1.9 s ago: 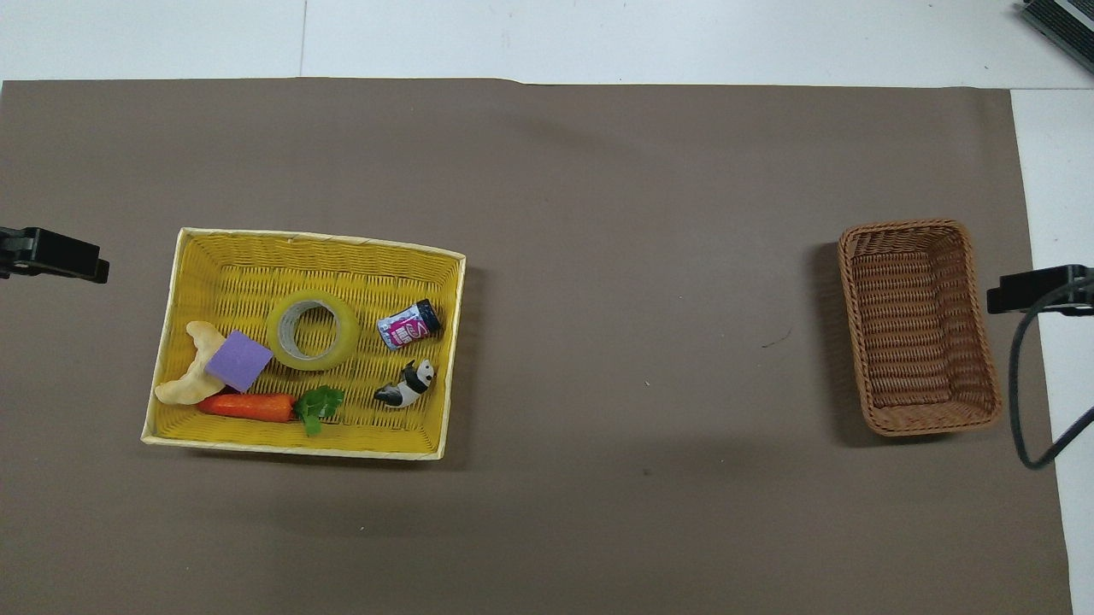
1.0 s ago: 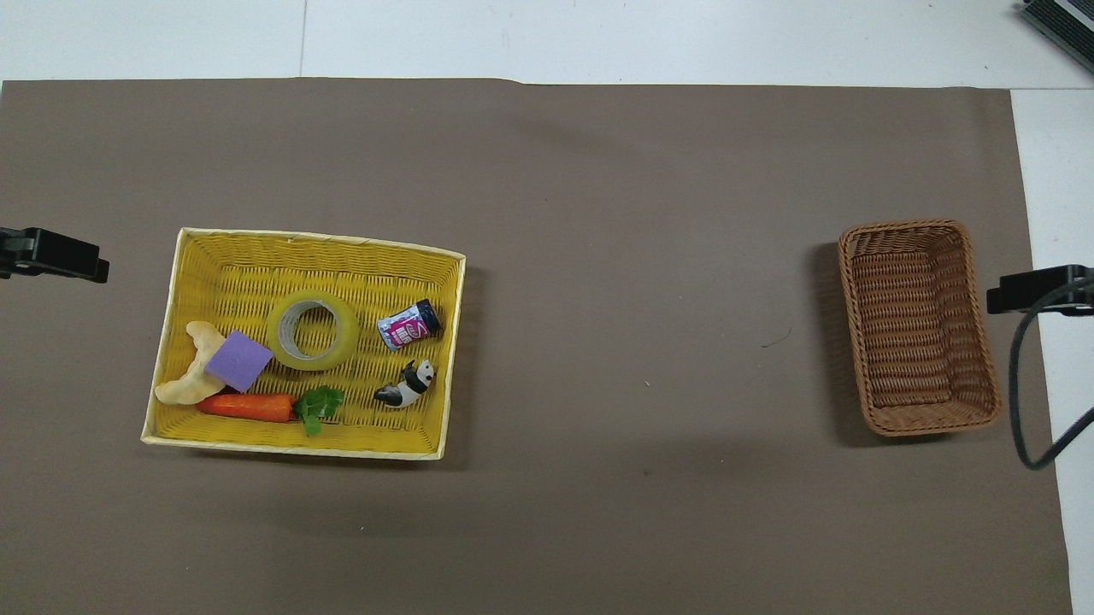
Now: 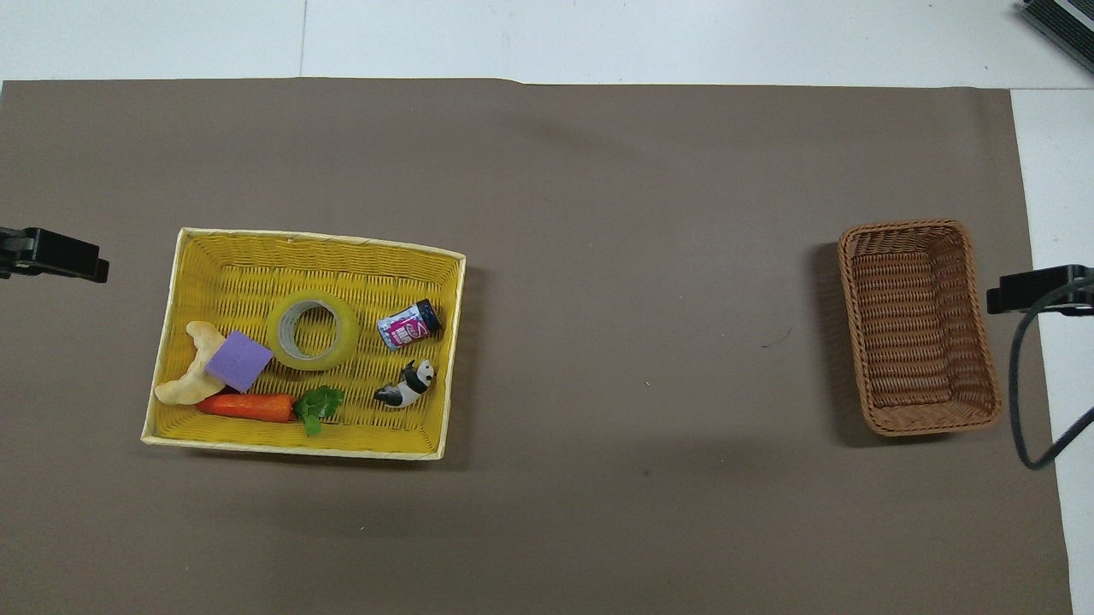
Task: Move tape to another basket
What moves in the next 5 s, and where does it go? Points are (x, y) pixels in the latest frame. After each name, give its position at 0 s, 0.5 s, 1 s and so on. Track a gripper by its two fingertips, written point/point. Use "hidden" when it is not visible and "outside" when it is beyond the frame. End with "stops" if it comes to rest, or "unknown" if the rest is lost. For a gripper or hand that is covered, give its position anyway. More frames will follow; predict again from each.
yellow tape roll: (313, 330) (313, 330) (313, 330) (313, 330) (313, 330) (313, 330) (313, 330) (313, 330) (311, 328) (299, 312) (291, 297)
robot's left gripper: (94, 269)/(2, 266) (94, 270)/(1, 266) (93, 270)/(0, 267) (92, 263)/outside (115, 258)/(28, 255) (169, 263)/(93, 259) (266, 289)/(202, 278) (300, 321)/(240, 308) (292, 323)/(258, 317) (275, 314)/(261, 312) (261, 288)/(245, 287)

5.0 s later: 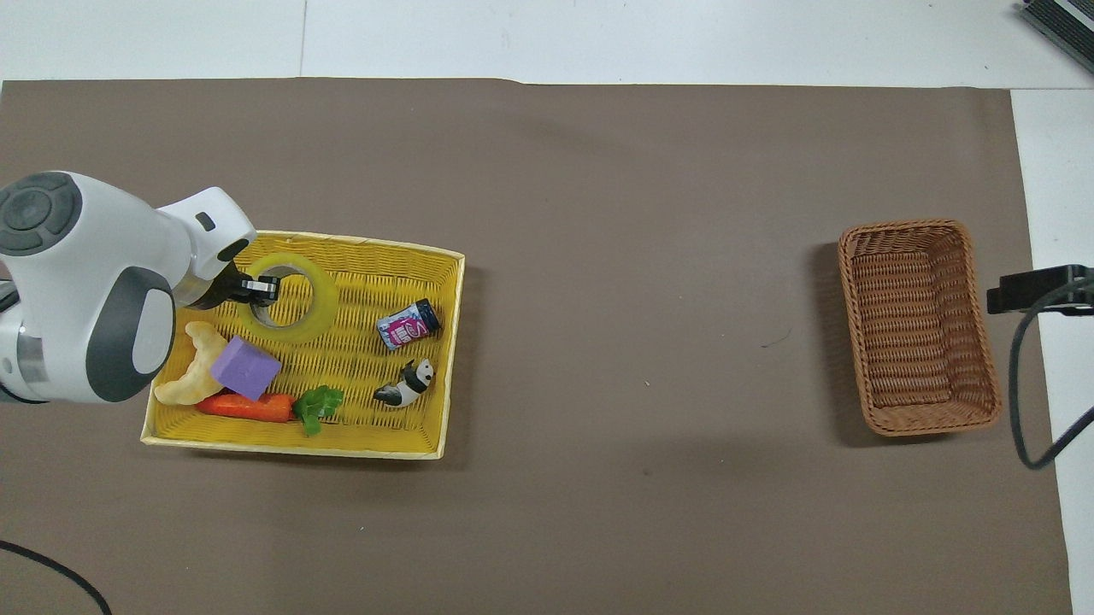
yellow tape roll: (291, 297) (304, 268) (470, 289) (560, 306) (621, 311) (609, 290) (579, 277) (632, 306) (636, 314) (653, 294) (655, 294)
robot's left gripper: (261, 288)/(245, 287) (302, 270)/(286, 273) (441, 295)/(425, 299) (537, 329)/(521, 332) (603, 307)/(588, 311) (583, 297)/(569, 302) (564, 285)/(551, 292) (606, 312)/(591, 317) (611, 319)/(596, 324) (625, 300)/(610, 306) (635, 287)/(604, 299)
robot's right gripper: (1091, 306)/(993, 302) (1091, 306)/(993, 302) (1091, 306)/(993, 302) (1085, 316)/(985, 315) (1065, 349)/(966, 352) (884, 328)/(804, 337) (738, 303)/(670, 308) (719, 297)/(656, 293) (721, 281)/(658, 275) (713, 283)/(654, 277) (699, 281)/(662, 278)

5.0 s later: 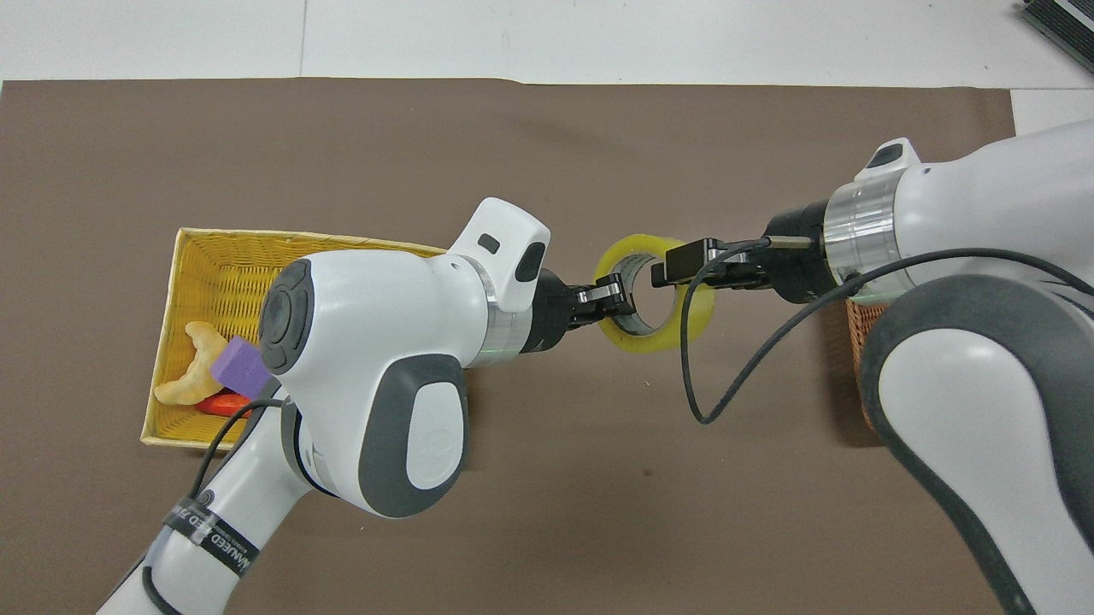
yellow tape roll: (655, 294) (676, 283) (721, 264) (852, 243) (895, 258) (907, 301) (912, 325) (912, 325) (920, 320) stops
robot's left gripper: (635, 287)/(604, 299) (624, 271)/(561, 302) (462, 254)/(399, 281) (317, 239)/(244, 254) (199, 223)/(118, 231) (84, 242)/outside (109, 257)/(23, 252) (78, 257)/outside (82, 284)/outside stops
robot's right gripper: (699, 281)/(662, 278) (720, 270)/(684, 266) (788, 243)/(756, 232) (932, 240)/(910, 223) (928, 282)/(908, 268) (945, 315)/(925, 308) (936, 320)/(915, 312) (958, 297)/(922, 286) (930, 224)/(874, 226) (897, 219)/(831, 217) (1006, 237)/(925, 232)

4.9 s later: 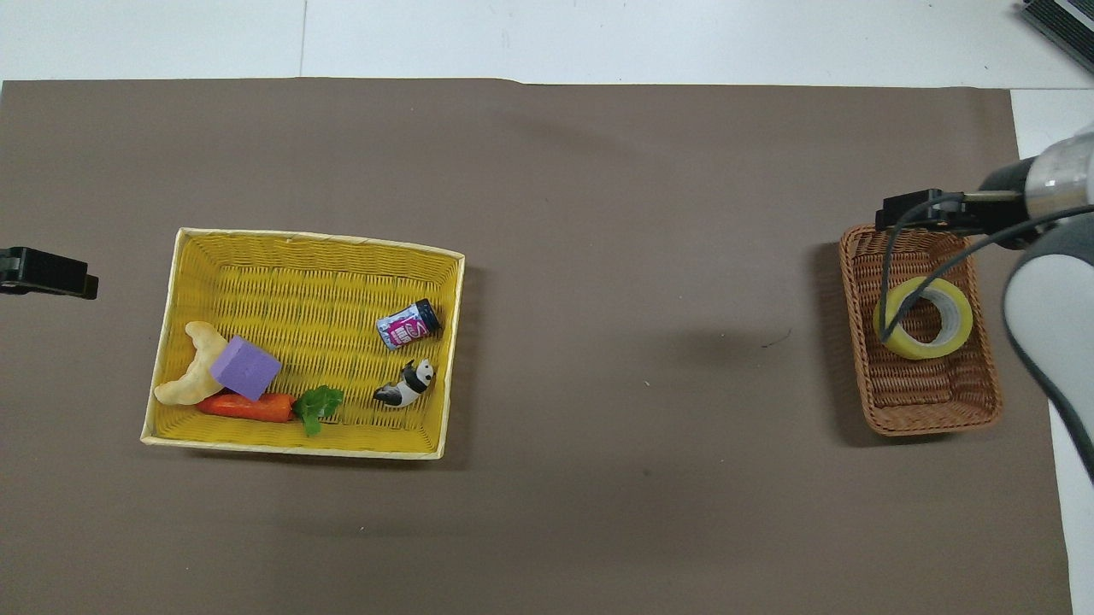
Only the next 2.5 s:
robot's right gripper: (984, 232)/(905, 227) (1060, 292)/(968, 273) (1024, 316)/(929, 296) (1059, 330)/(960, 315) (1076, 332)/(976, 321) (1081, 331)/(979, 321)

